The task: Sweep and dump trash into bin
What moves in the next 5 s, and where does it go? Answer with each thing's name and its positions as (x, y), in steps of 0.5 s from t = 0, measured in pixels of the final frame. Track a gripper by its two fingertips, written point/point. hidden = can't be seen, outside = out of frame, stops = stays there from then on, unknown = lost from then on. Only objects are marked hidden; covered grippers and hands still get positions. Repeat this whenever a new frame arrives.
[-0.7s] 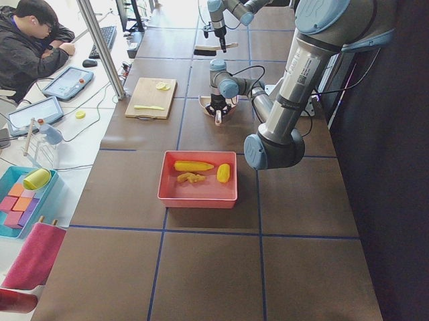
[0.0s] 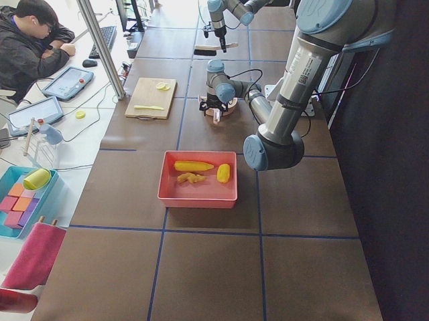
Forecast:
hand brush with black bristles: (210, 49) (210, 49) (210, 49) (210, 49) (210, 49) (210, 49) (211, 49) (214, 43) (218, 38) (221, 36) (224, 36)
robot's left gripper: (207, 116)/(220, 117) (206, 109)/(222, 109) (200, 114)/(217, 112) (193, 137)/(207, 129) (186, 168)/(197, 157) (182, 201)/(194, 184) (195, 234)/(205, 211) (199, 239)/(209, 215) stops
robot's right gripper: (225, 53)/(225, 51) (225, 53)/(225, 51) (225, 54)/(225, 51) (225, 54)/(225, 51) (225, 54)/(225, 51) (225, 54)/(225, 51) (225, 53)/(225, 51) (227, 51)/(227, 49) (232, 42)/(232, 40) (233, 38)/(232, 36) (235, 37)/(235, 35)

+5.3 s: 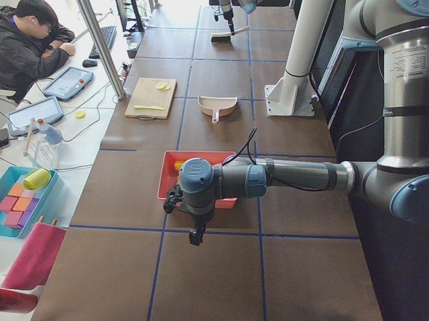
robot's left gripper: (200, 240)/(210, 216) (200, 238)/(209, 214) (200, 235)/(210, 211) (198, 233)/(208, 210) (196, 231)/(206, 208) (196, 233)/(206, 210) stops
robot's right gripper: (234, 37)/(232, 32) (224, 29)/(223, 23) (219, 12)/(218, 6) (222, 0)/outside (223, 1)/outside stops

